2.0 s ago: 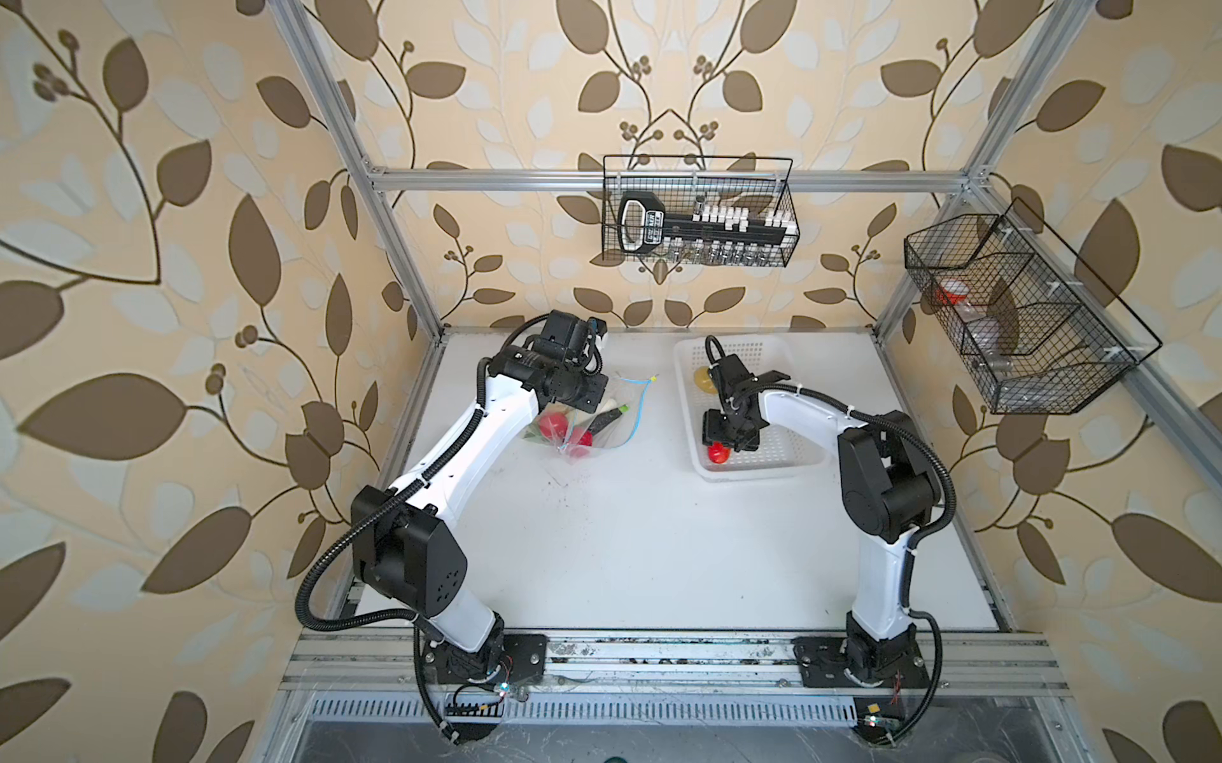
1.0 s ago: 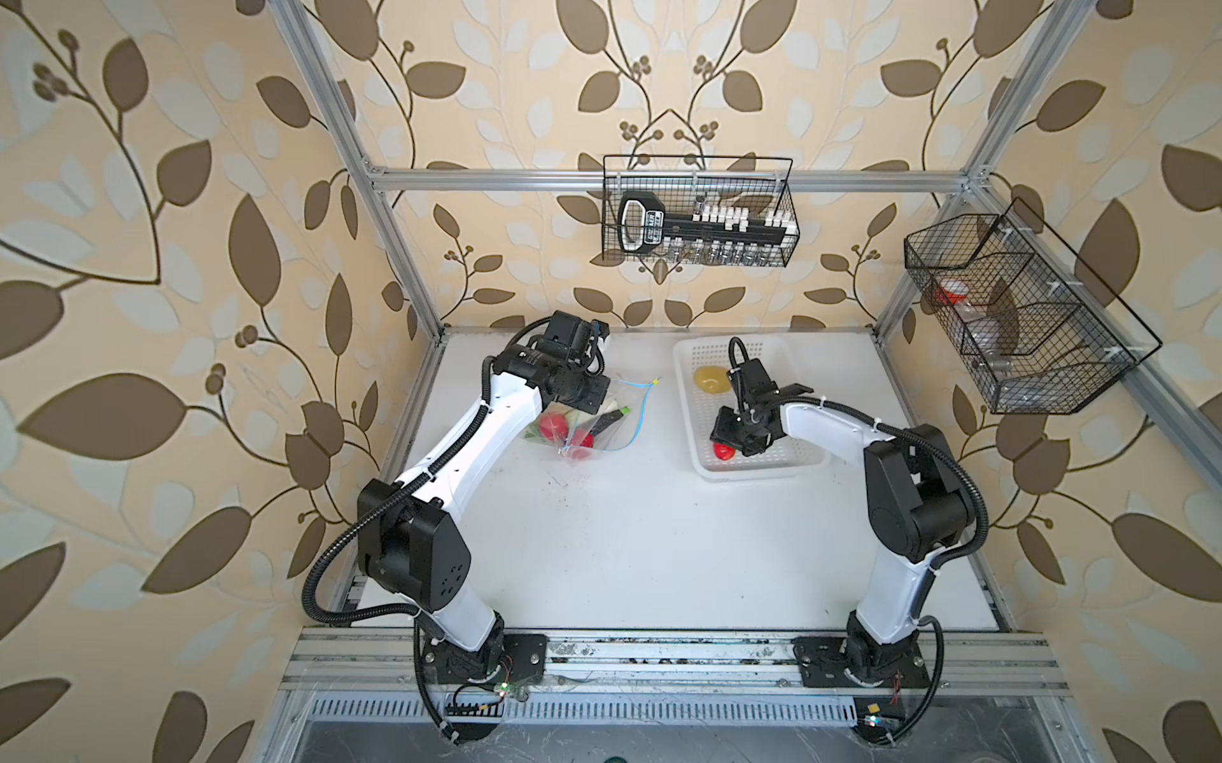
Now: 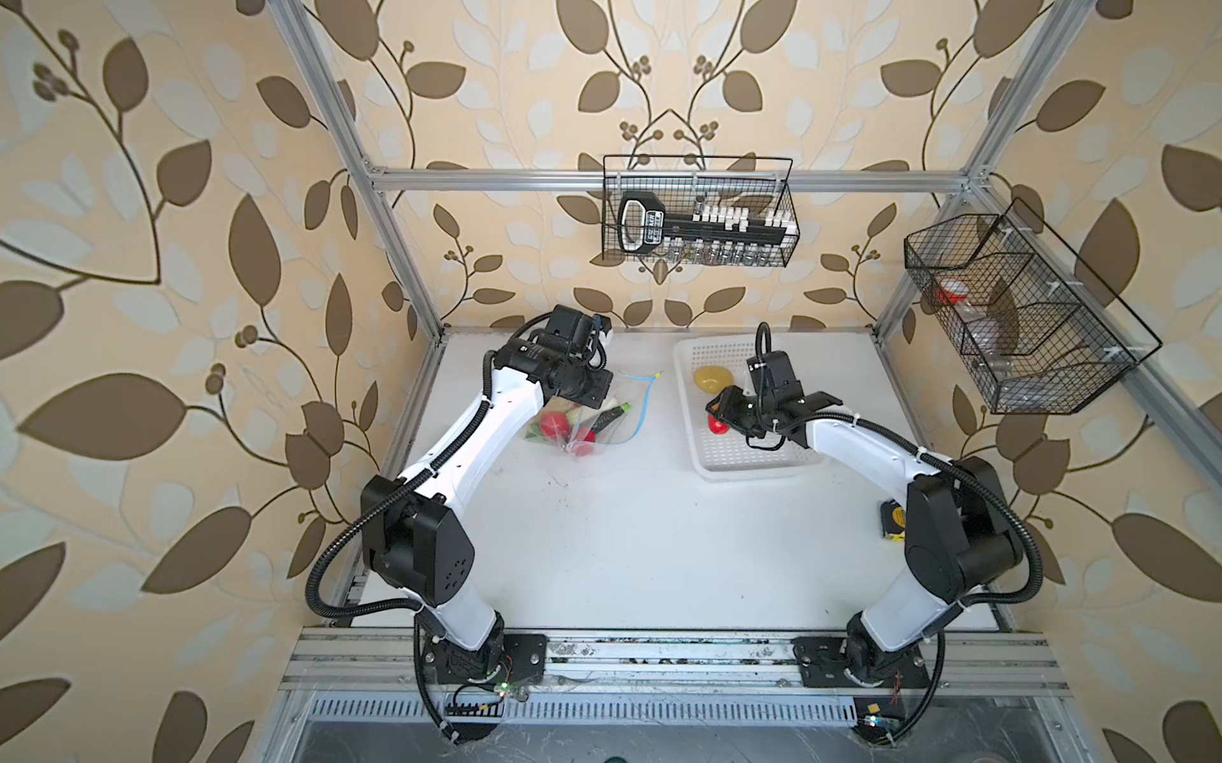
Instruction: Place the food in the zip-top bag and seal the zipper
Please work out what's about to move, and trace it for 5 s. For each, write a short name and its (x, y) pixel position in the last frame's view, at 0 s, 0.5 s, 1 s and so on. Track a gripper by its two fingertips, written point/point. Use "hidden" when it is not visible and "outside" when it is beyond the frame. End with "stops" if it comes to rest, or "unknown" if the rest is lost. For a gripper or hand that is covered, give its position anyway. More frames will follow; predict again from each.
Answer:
red-orange mango: (718, 422) (713, 405) (709, 394) (690, 384) (663, 377) (635, 385) (624, 390) (618, 391) (614, 389) (610, 397) (602, 406)
robot's left gripper: (596, 388)/(597, 388) (601, 386)/(602, 387) (604, 369)/(605, 370) (599, 362)/(600, 363) stops
robot's right gripper: (709, 408)/(725, 417) (704, 391)/(719, 400) (701, 380)/(715, 389) (682, 372)/(696, 379) (650, 360)/(662, 366) (624, 368)/(638, 374) (611, 376)/(626, 383) (606, 379)/(621, 386) (602, 374)/(617, 382) (599, 380)/(614, 388) (592, 380)/(618, 393)

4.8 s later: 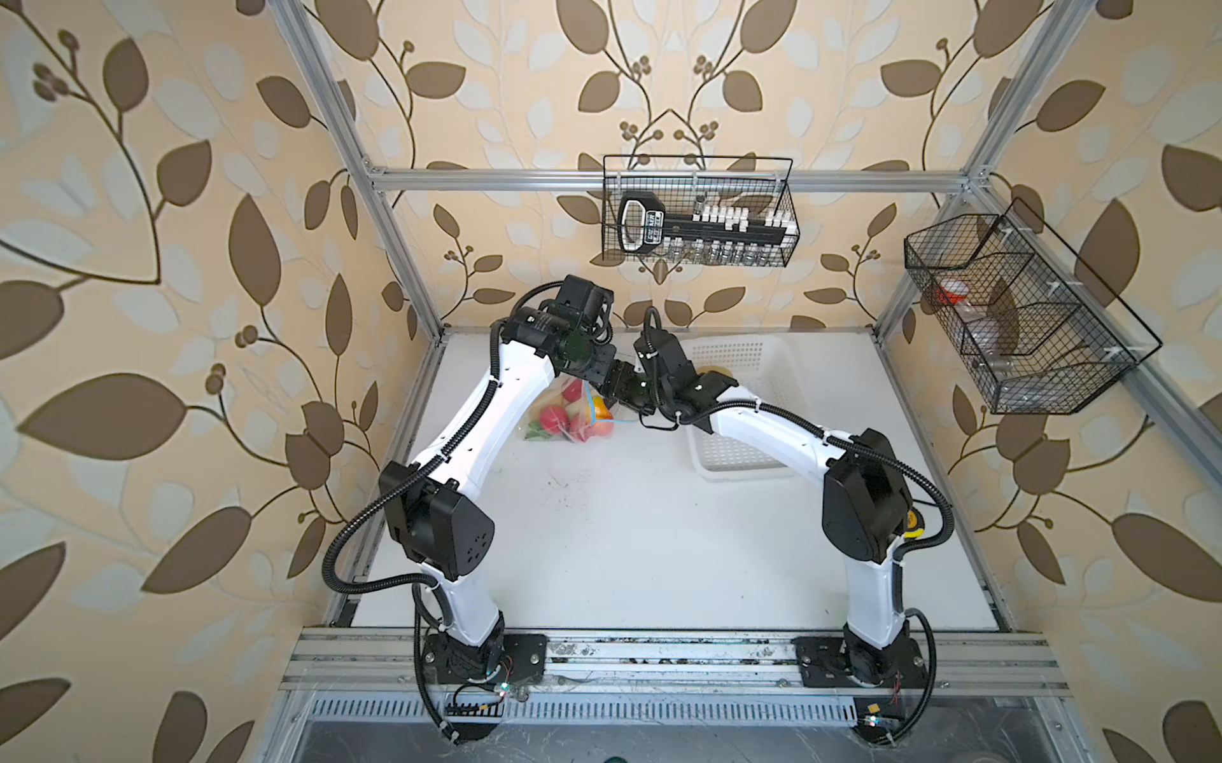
robot's right gripper: (592, 380)/(617, 393) (590, 379)/(617, 393) (604, 372)/(631, 386) (620, 357)/(655, 377) (656, 348)/(694, 366) (669, 355)/(715, 361) (693, 354)/(738, 358) (703, 355)/(748, 355) (703, 369)/(745, 360) (709, 379)/(749, 369) (700, 380)/(739, 370)

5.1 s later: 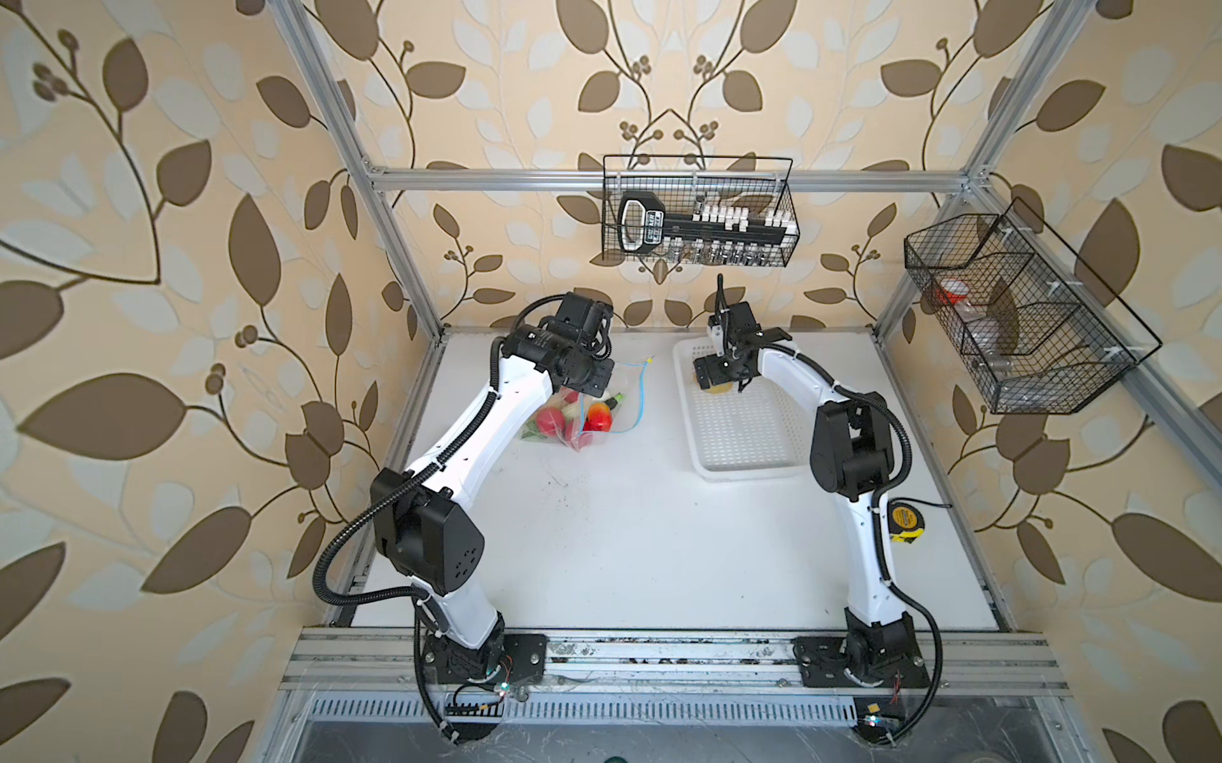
yellow potato: (716, 381) (718, 383) (718, 383) (719, 385) (723, 387) (725, 386) (727, 385) (720, 397) (712, 408) (758, 433) (767, 439)
robot's right gripper: (699, 379)/(737, 369) (695, 379)/(732, 370) (694, 380)/(731, 372) (700, 383)/(729, 377) (701, 384)/(729, 380) (712, 377)/(736, 381) (716, 366)/(738, 373) (714, 361)/(735, 368) (717, 357)/(729, 362) (718, 374)/(748, 385) (735, 400)/(779, 407)

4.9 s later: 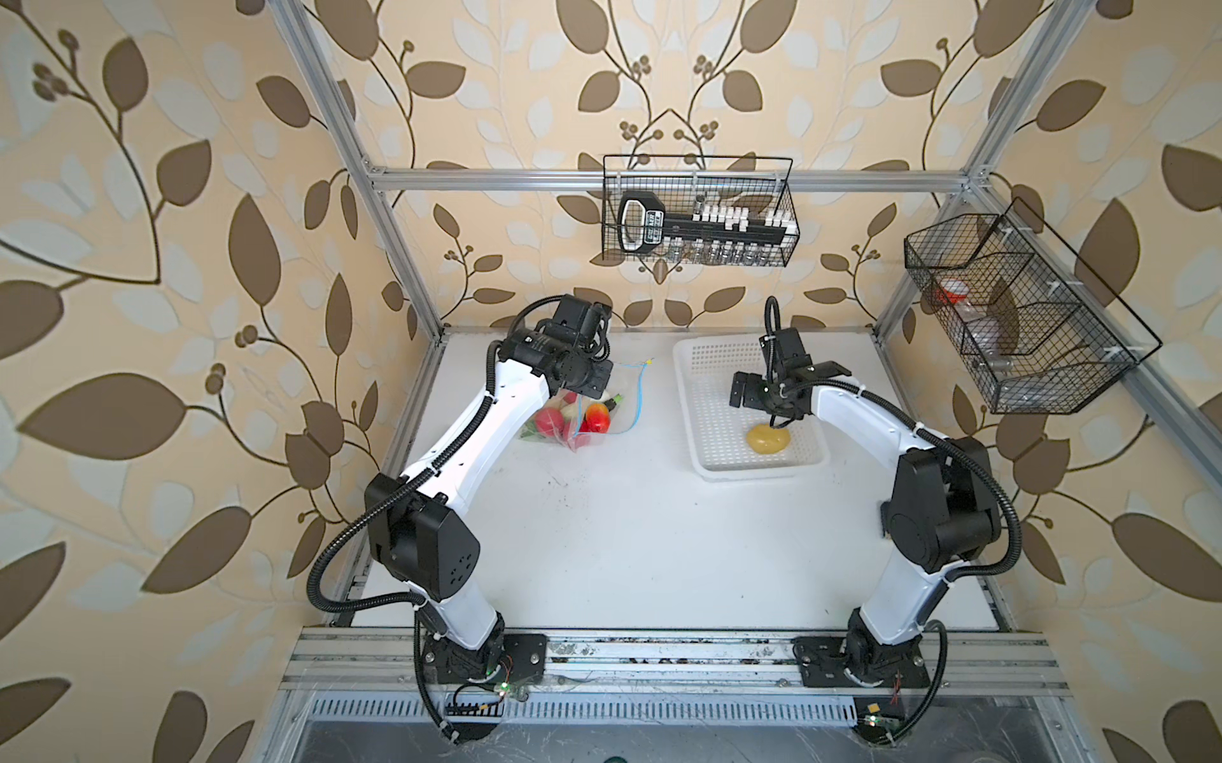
yellow potato: (768, 439) (766, 440) (763, 441) (762, 441) (762, 439) (757, 422) (742, 406) (716, 400) (684, 395) (654, 394) (635, 402)
robot's right gripper: (732, 396)/(776, 405) (747, 414)/(793, 420) (745, 429)/(788, 444) (743, 429)/(784, 447) (750, 428)/(779, 442) (748, 404)/(775, 419) (734, 385)/(757, 401) (718, 372)/(739, 388) (673, 372)/(695, 386) (634, 366)/(657, 377) (613, 372)/(639, 382)

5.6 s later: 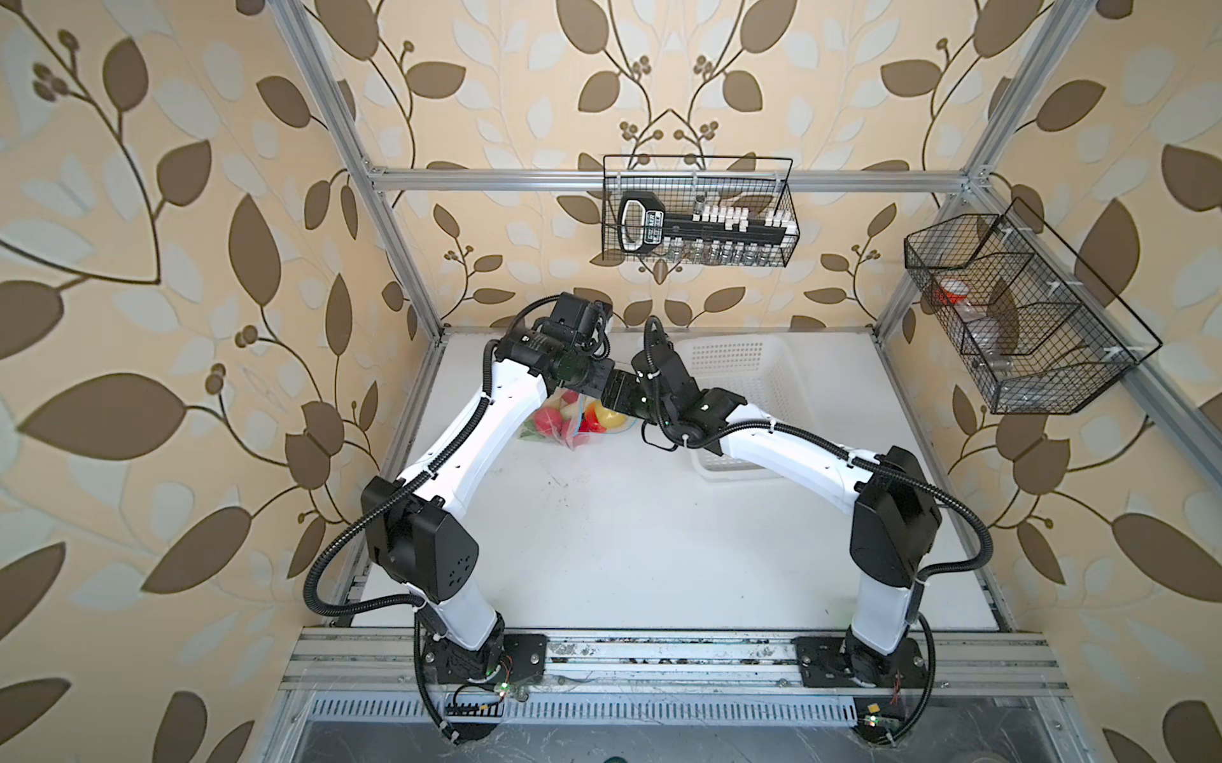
red-orange mango: (594, 418) (597, 414) (600, 411) (601, 410) (601, 410) (601, 410) (601, 410) (601, 408) (598, 399) stops
yellow potato: (611, 412) (601, 424) (596, 432) (596, 433) (596, 433) (596, 433) (596, 433) (596, 429) (598, 416) stops
robot's left gripper: (594, 375)/(595, 376) (591, 370)/(592, 370) (592, 370)/(593, 370) (594, 371)/(595, 371) (594, 371)/(595, 371) (594, 371)/(595, 371) (594, 373)/(595, 373) (574, 348)/(604, 357) (554, 318)/(597, 337) (579, 310)/(600, 336) (583, 298)/(594, 331)
robot's right gripper: (600, 385)/(627, 393) (587, 377)/(621, 387) (604, 366)/(636, 377) (648, 350)/(666, 360) (643, 368)/(657, 378) (639, 362)/(651, 372) (640, 363)/(643, 366) (639, 359)/(641, 361) (630, 344)/(632, 345) (624, 334)/(627, 335) (623, 324)/(626, 325)

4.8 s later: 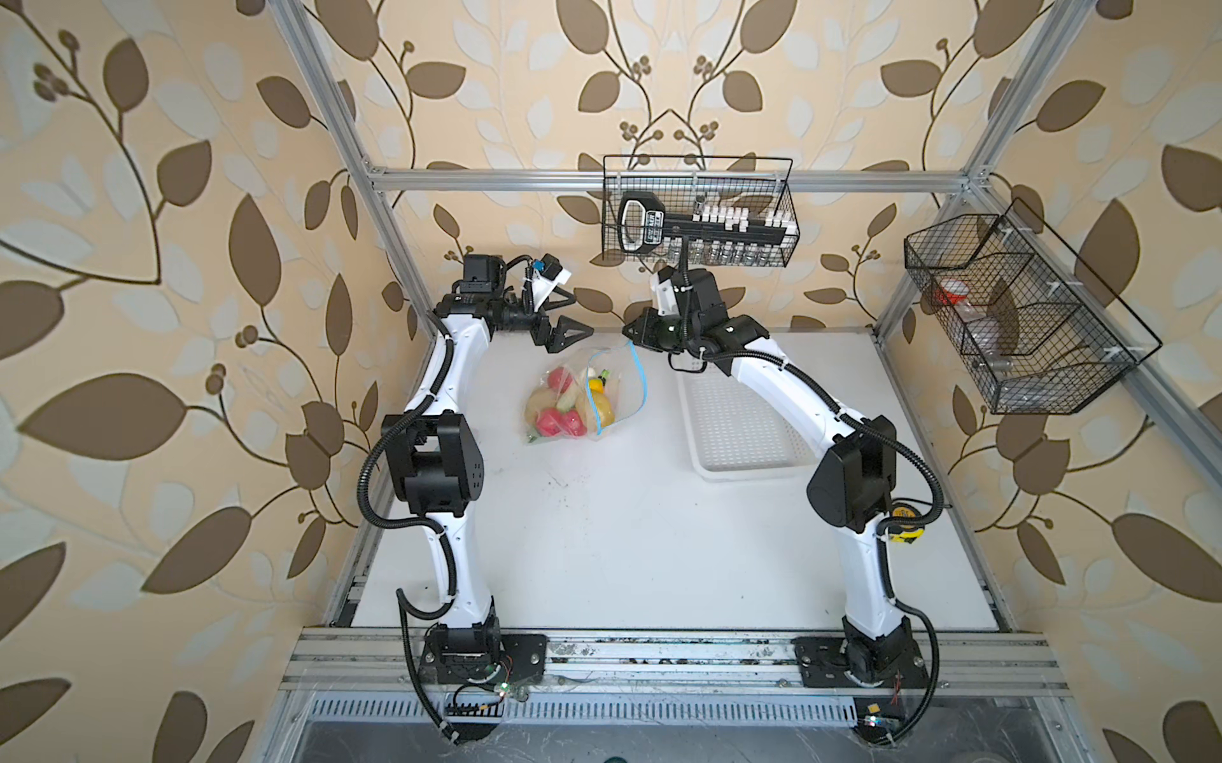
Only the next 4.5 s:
robot's left gripper: (577, 299)/(593, 330) (588, 300)/(595, 329) (598, 291)/(599, 301) (606, 312)/(605, 324) (608, 308)/(607, 327) (609, 314)/(606, 339) (612, 323)/(609, 347) (613, 330)/(611, 341) (614, 335)/(613, 343) (617, 342)/(617, 343)

